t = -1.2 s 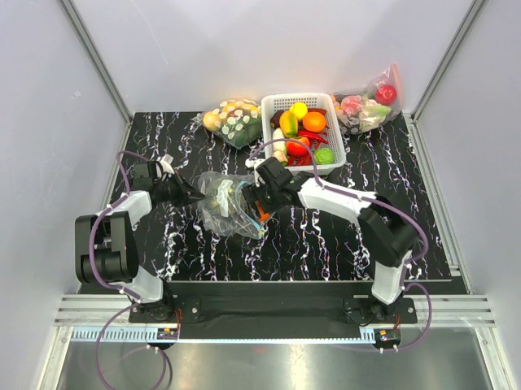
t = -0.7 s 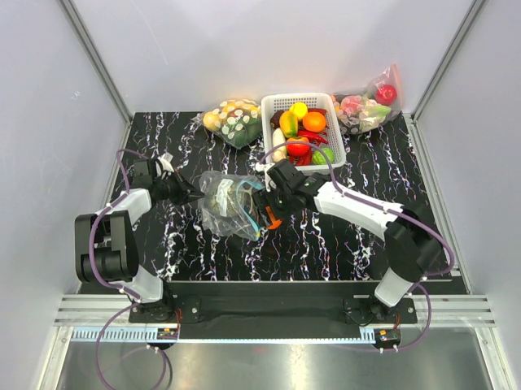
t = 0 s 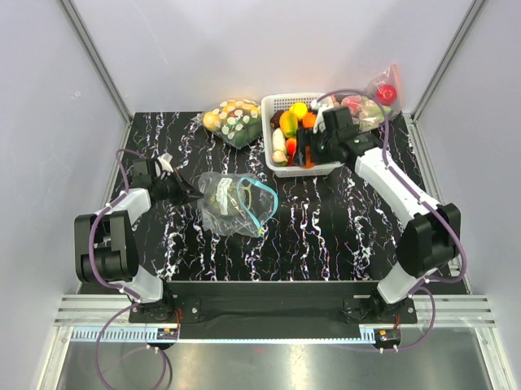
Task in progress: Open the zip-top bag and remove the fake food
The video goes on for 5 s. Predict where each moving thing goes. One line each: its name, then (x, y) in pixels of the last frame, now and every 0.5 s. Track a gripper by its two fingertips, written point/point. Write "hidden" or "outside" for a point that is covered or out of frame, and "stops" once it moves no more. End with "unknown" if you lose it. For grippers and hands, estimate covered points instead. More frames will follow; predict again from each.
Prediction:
clear zip-top bag with blue zipper: (236, 204) (236, 204) (236, 204) (236, 204) (236, 204) (236, 204) (236, 204) (235, 203) (234, 202) (231, 199) (225, 201)
fake orange: (307, 158) (316, 142) (311, 152) hidden hidden (308, 156) (308, 156) (308, 156) (308, 156) (308, 156) hidden
green netted fake melon: (224, 197) (224, 197) (224, 197) (224, 197) (224, 197) (224, 197) (224, 197) (225, 198) (229, 199) (245, 201) (264, 197)
robot's left gripper: (203, 195)/(203, 195) (203, 195)/(203, 195) (202, 195)/(202, 195) (202, 195)/(202, 195) (202, 195)/(202, 195) (202, 196)/(202, 196) (202, 197)/(202, 197) (203, 197)/(203, 197) (199, 193)/(199, 193) (196, 189)/(196, 189) (193, 191)/(193, 191)
robot's right gripper: (295, 161)/(316, 158) (307, 145)/(327, 144) (306, 149)/(329, 148) (308, 134)/(333, 133) (263, 170)/(283, 169) (247, 187)/(264, 187) (246, 198)/(258, 198) (250, 198)/(250, 198) (258, 201)/(259, 201) (263, 194)/(263, 194) (271, 192)/(272, 192)

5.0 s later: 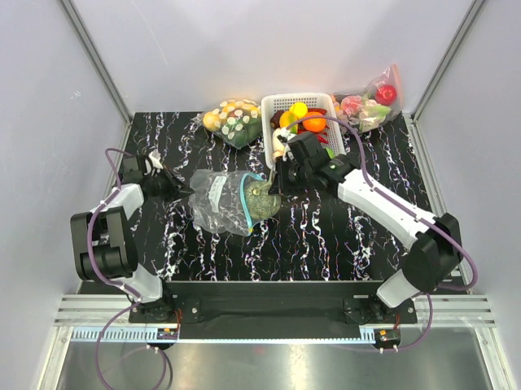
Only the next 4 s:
clear zip-top bag with blue zipper: (225, 202) (221, 200) (217, 200) stops
green netted fake melon: (261, 200) (296, 151) (307, 119) (306, 103) (305, 97) (307, 97) (316, 97) stops
robot's left gripper: (193, 191)/(193, 191) (186, 190)/(186, 190) (183, 191)/(183, 191) (182, 193)/(182, 193) (182, 194)/(182, 194) (181, 194)/(182, 193) (181, 194)/(183, 193) (173, 198)/(190, 187) (159, 191)/(181, 179)
robot's right gripper: (271, 192)/(272, 192) (305, 146)/(305, 146) (319, 100)/(319, 100) (323, 90)/(323, 90) (318, 98)/(319, 98) (307, 108)/(328, 113) (312, 92)/(334, 96) (321, 116)/(345, 120) (341, 156)/(366, 162)

